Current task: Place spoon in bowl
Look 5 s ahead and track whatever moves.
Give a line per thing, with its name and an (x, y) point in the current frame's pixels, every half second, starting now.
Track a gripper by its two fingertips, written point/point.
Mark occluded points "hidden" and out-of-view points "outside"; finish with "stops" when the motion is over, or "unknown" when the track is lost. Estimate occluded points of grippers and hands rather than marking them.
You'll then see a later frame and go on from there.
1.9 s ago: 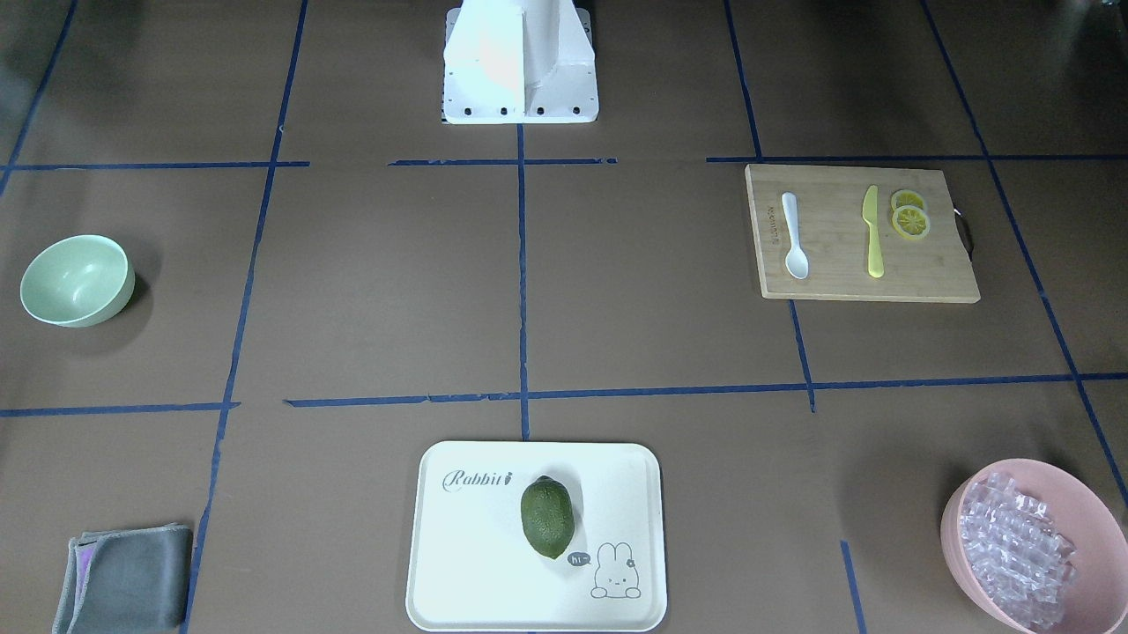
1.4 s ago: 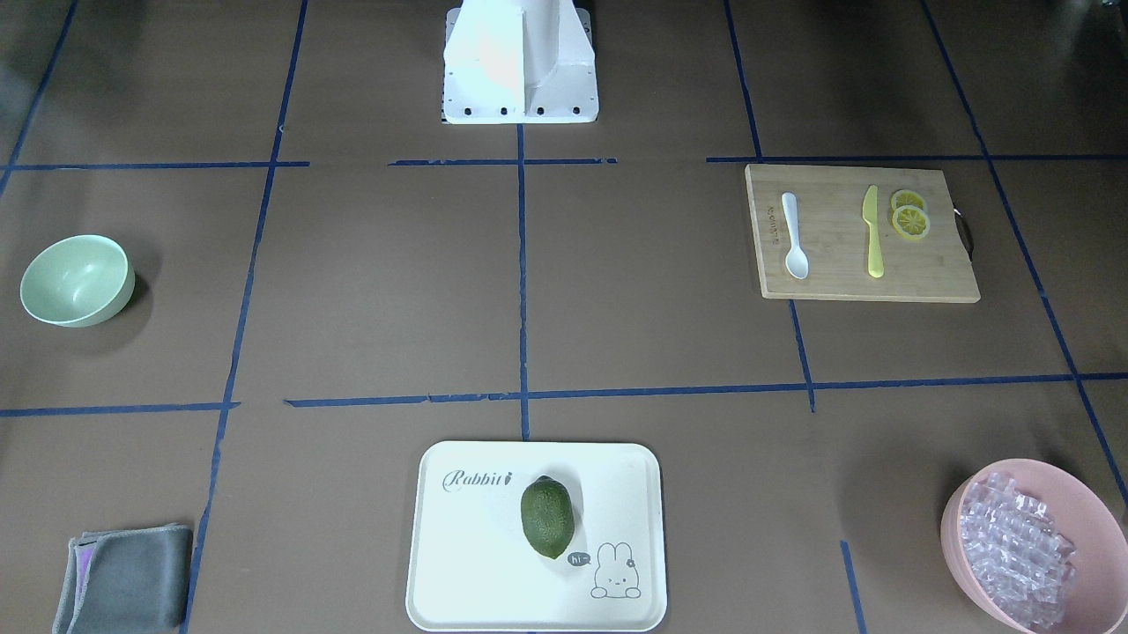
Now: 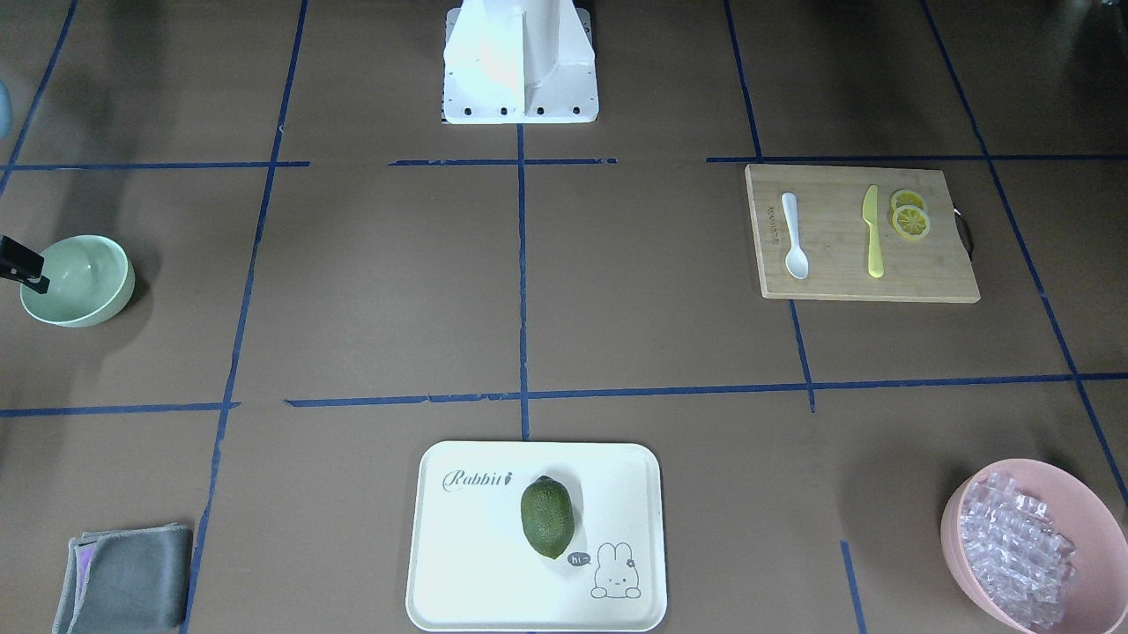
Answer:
light green bowl: (78, 280) (87, 276) (96, 272) (212, 269) (375, 265) (493, 262) (528, 262) stops
robot's right gripper: (48, 285)/outside (69, 280)/(23, 285) (54, 274)/(51, 274) (126, 276)/(123, 276) (336, 256)/(333, 256) (468, 252)/(465, 252) (493, 247)/(488, 246) (499, 261)/(457, 253) (369, 284)/(299, 279) (111, 307)/(27, 318) outside

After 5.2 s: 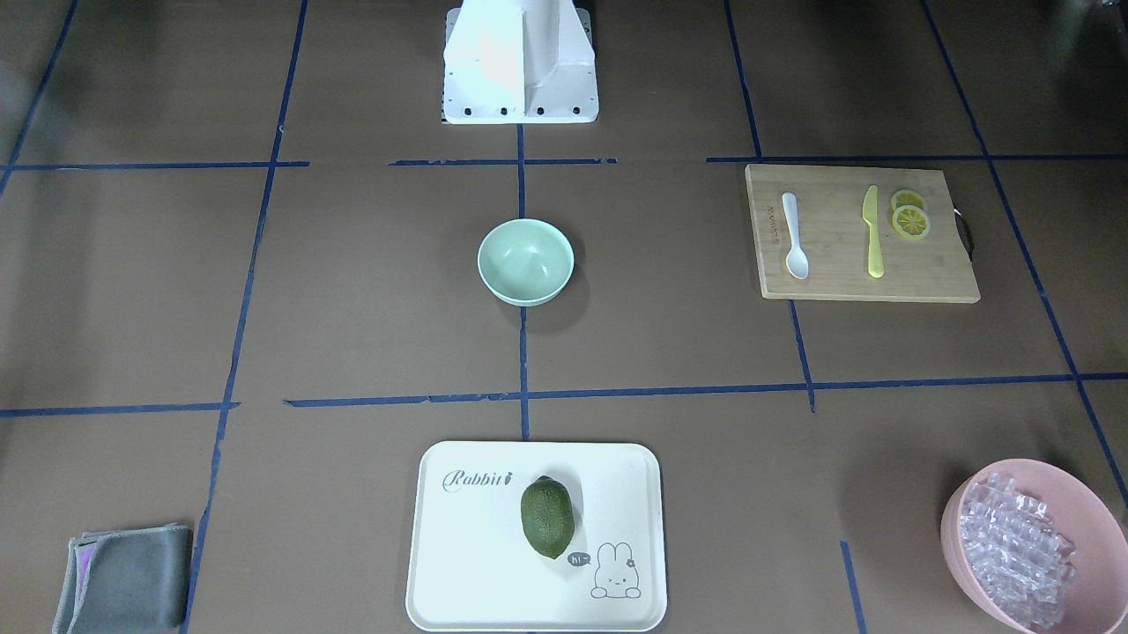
white plastic spoon: (795, 240) (795, 240) (795, 240) (795, 240) (795, 240) (795, 240) (795, 240) (795, 240) (795, 240) (790, 238) (765, 233)
robot's left gripper: outside (1065, 243)/(1001, 223) (927, 249)/(865, 235) (849, 248)/(791, 238) (833, 246)/(780, 237) (822, 247)/(783, 242) (813, 244)/(779, 239) (807, 243)/(779, 238) (806, 242)/(779, 238) (798, 242)/(787, 240) (778, 235)/(768, 233)

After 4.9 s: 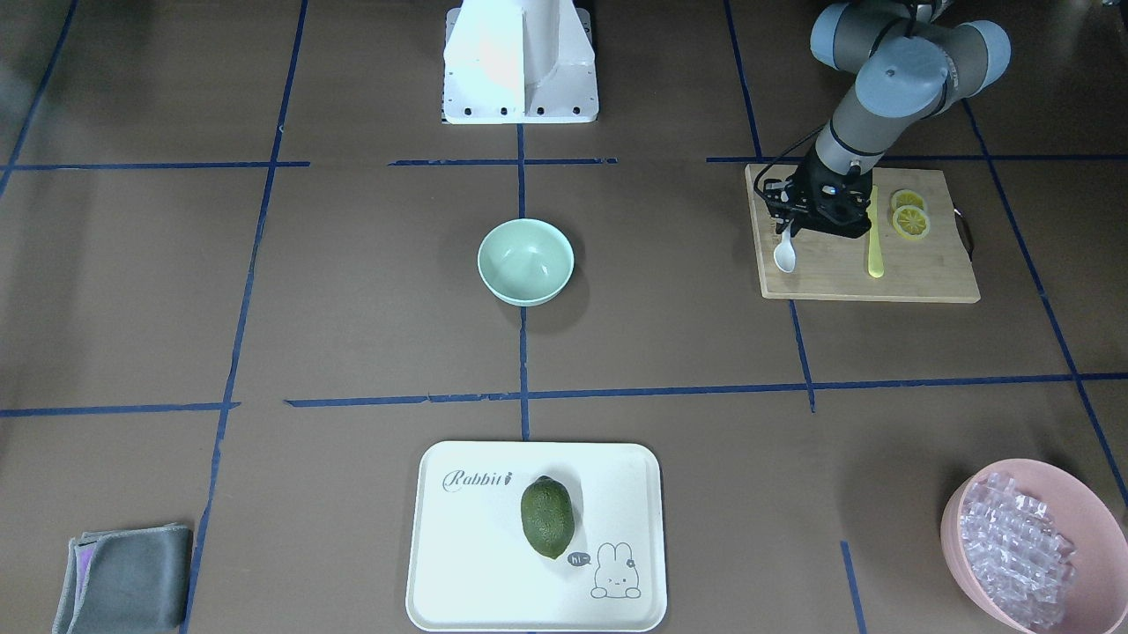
white plastic spoon: (786, 236) (687, 223) (585, 223) (524, 233) (526, 239) (528, 245) stops
robot's left gripper: (788, 237)/(779, 235) (695, 223)/(685, 221) (578, 219)/(568, 215) (523, 241)/(512, 237) (541, 254)/(496, 235) (591, 256)/(532, 232) (782, 261)/(715, 244) (1031, 253)/(954, 238) outside/(1086, 191) outside/(1126, 169) outside

